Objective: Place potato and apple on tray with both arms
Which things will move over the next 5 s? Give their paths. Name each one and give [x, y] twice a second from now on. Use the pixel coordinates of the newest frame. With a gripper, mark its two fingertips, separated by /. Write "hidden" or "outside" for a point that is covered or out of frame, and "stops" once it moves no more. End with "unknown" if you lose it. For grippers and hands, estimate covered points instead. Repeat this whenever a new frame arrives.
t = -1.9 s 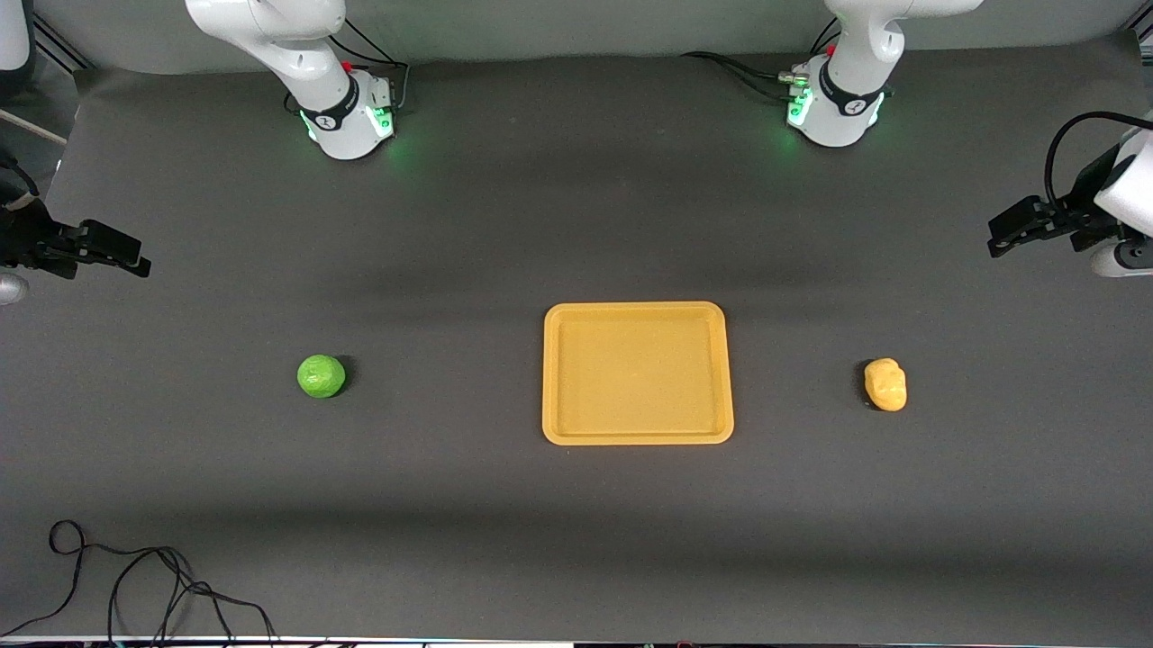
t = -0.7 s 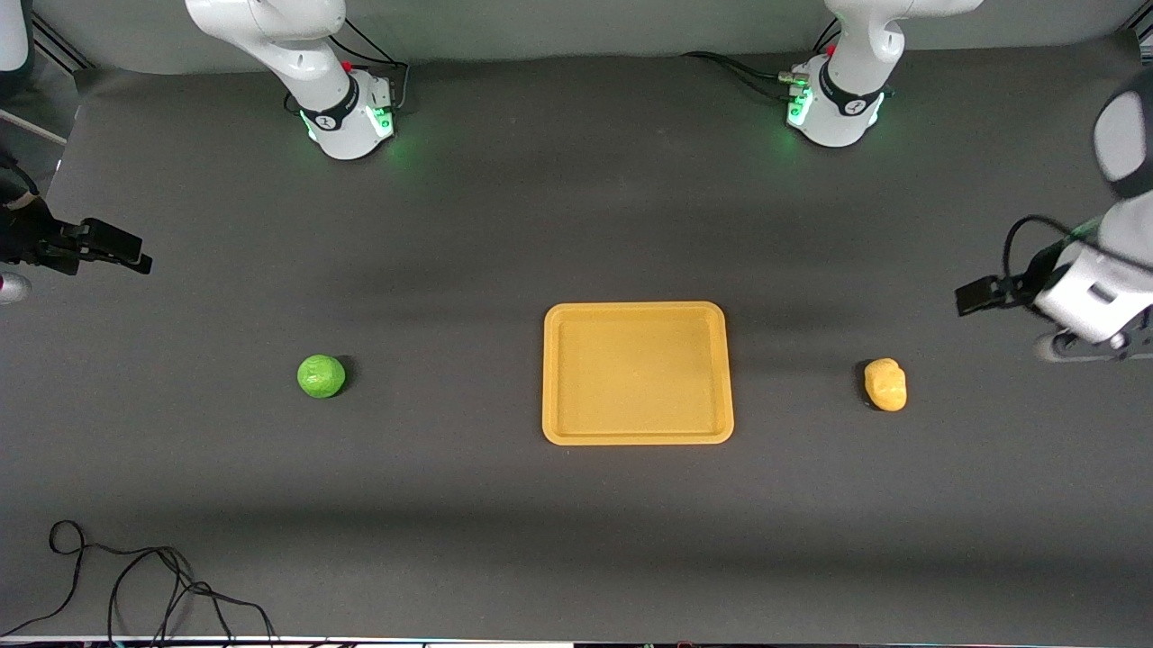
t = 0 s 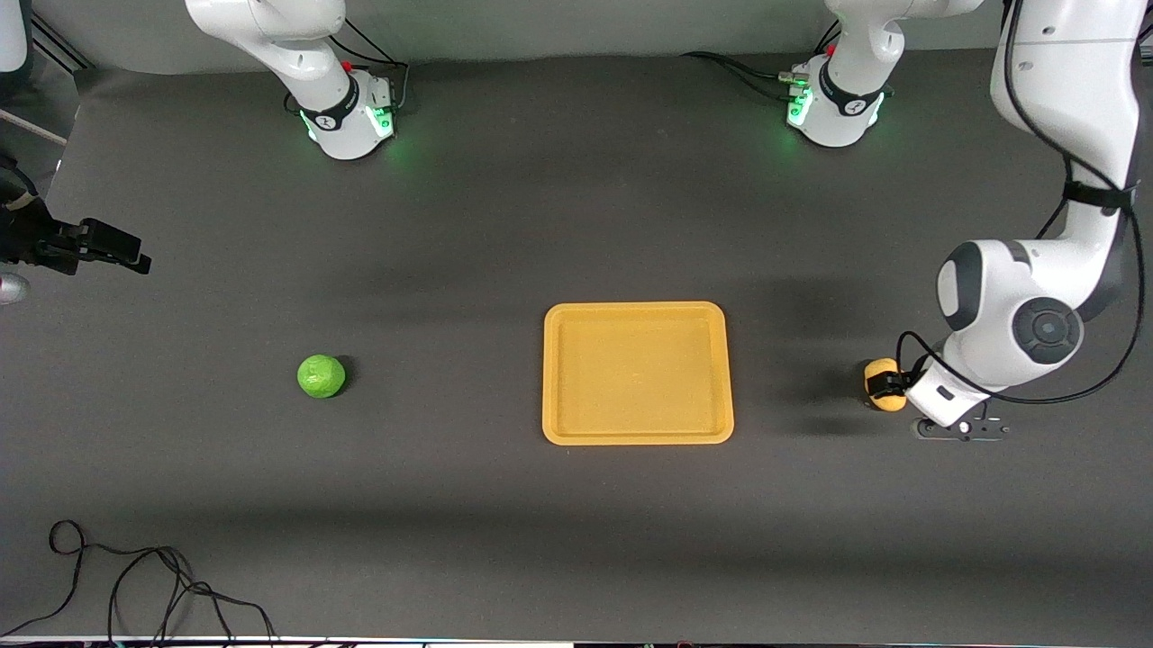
yellow potato: [885, 383] [884, 383] [883, 383] hidden hidden hidden hidden hidden hidden [695, 373] [695, 373]
robot's left gripper: [878, 393]/[932, 393] [861, 390]/[911, 390] [866, 389]/[899, 389] [863, 370]/[901, 373] [750, 354]/[788, 359] [700, 374]/[734, 376] [686, 379]/[718, 380] [676, 375]/[717, 373] [678, 380]/[727, 377] [777, 373]/[838, 363] [882, 318]/[952, 308]
robot's right gripper: [79, 268]/[146, 267] [80, 268]/[146, 267] [80, 268]/[147, 267] [82, 269]/[149, 268] [83, 270]/[150, 269] [84, 270]/[150, 269] [84, 270]/[150, 269] [100, 270]/[165, 272] [160, 302]/[222, 303] [239, 338]/[291, 337] [282, 370]/[330, 369]

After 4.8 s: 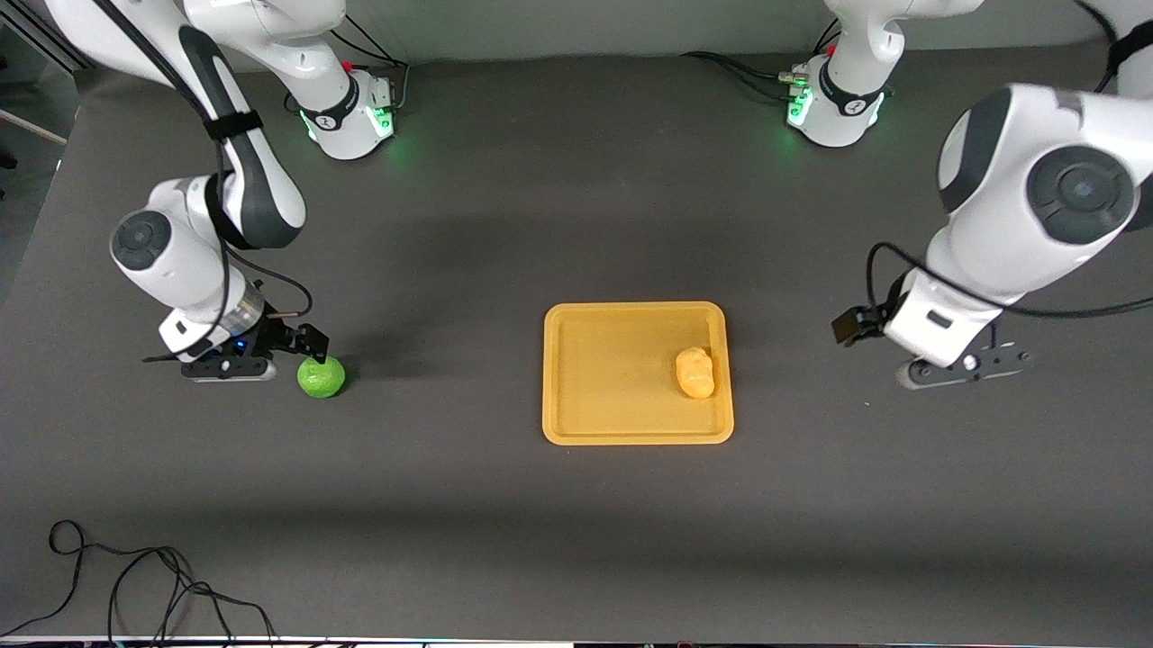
green apple: [321, 374] [321, 374] [319, 378] [310, 381] [307, 378] [439, 372] [605, 351] [612, 366] [618, 380] stops
robot's left gripper: [845, 343]/[911, 331] [941, 292]/[1012, 285] [966, 255]/[1038, 248] [975, 252]/[1048, 245] [986, 250]/[1061, 242] [994, 246]/[1071, 237] stops
robot's right gripper: [270, 359]/[320, 357] [289, 374]/[335, 373] [295, 373]/[340, 373] [294, 383]/[328, 383] [251, 375]/[294, 374] [420, 372]/[464, 374] [582, 352]/[624, 356] [602, 372]/[640, 374] [600, 378]/[637, 379] [587, 372]/[638, 375] [489, 348]/[552, 354]

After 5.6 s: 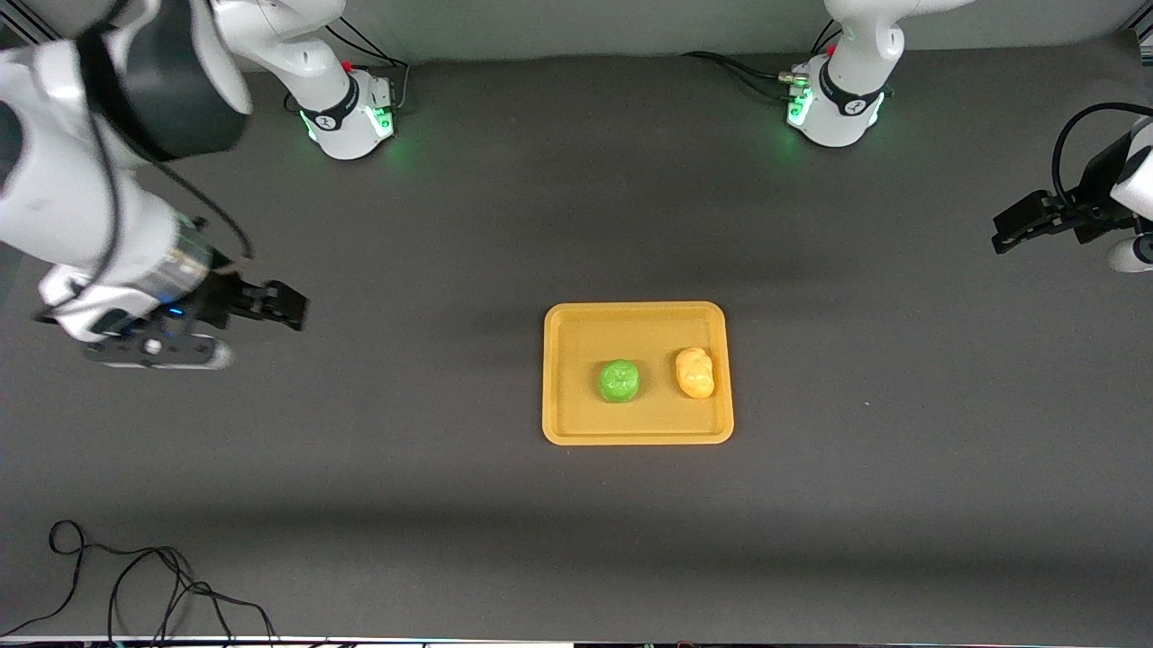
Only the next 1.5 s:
robot's right gripper: [224, 321]/[293, 322] [96, 300]/[164, 300] [80, 285]/[149, 286] [82, 276]/[150, 278]

